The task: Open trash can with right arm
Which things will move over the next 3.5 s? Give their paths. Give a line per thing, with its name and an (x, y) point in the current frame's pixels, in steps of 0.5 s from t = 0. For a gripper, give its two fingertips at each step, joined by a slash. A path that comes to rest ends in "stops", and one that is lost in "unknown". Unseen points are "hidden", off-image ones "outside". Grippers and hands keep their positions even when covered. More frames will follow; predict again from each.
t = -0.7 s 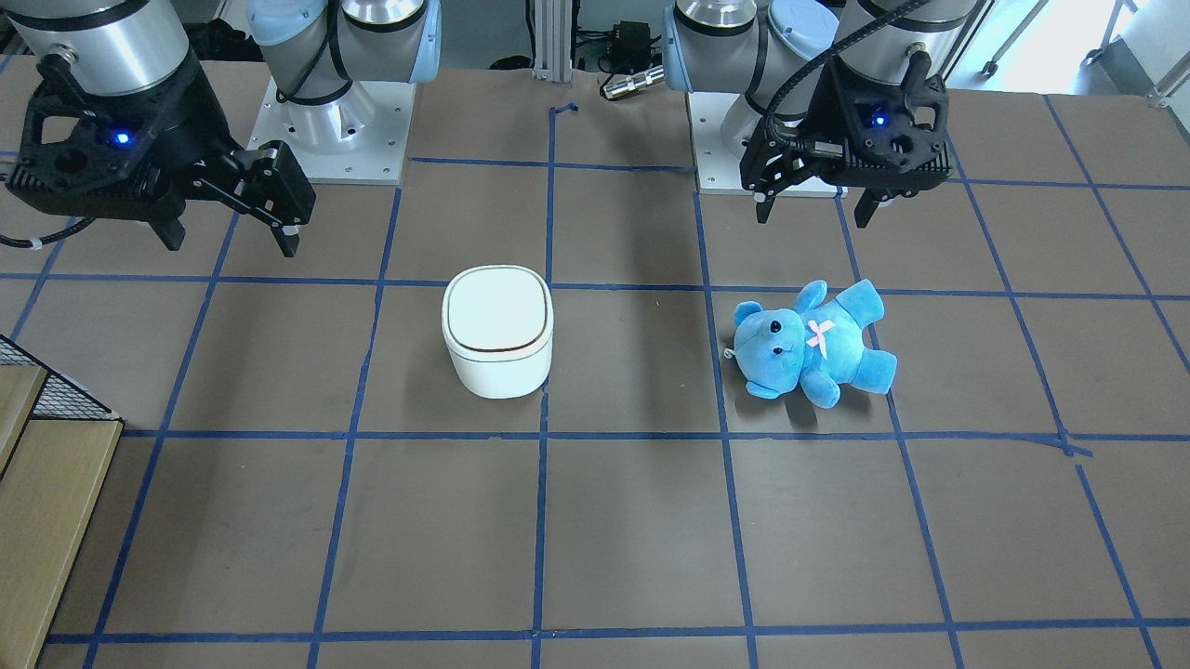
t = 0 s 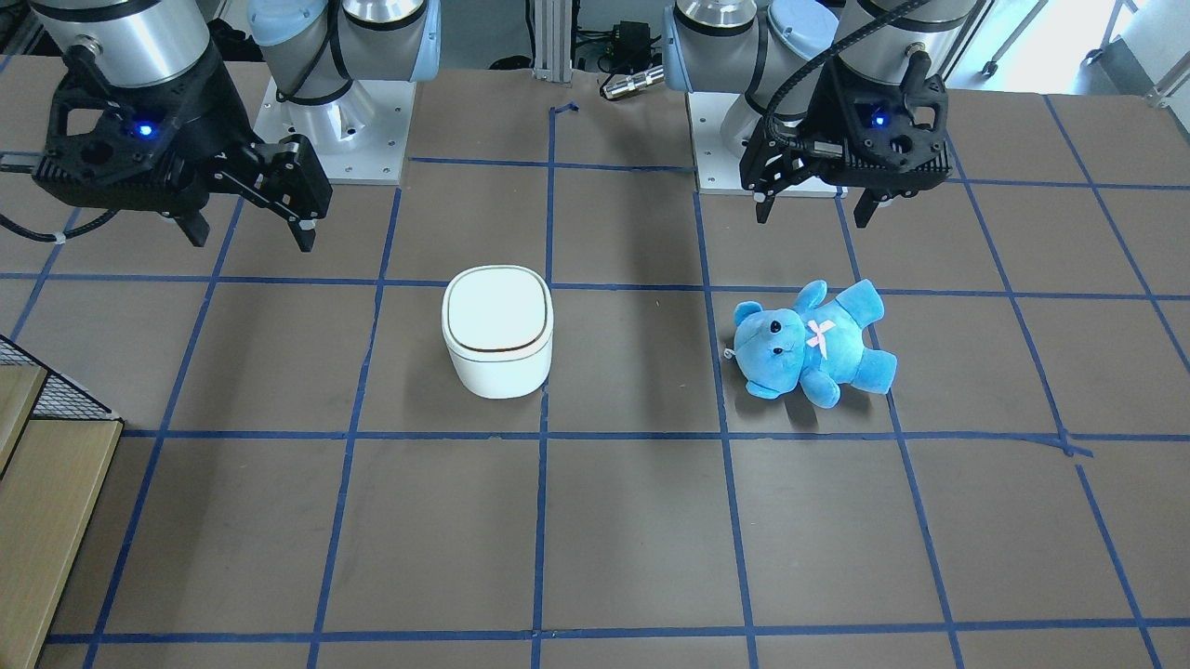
robot's right gripper: (310, 242)/(207, 236) (425, 244)/(406, 243) (468, 286)/(468, 286) (480, 299)/(480, 299) (480, 301)/(480, 301) (481, 287)/(467, 286) (457, 243)/(377, 238) (360, 243)/(257, 238)

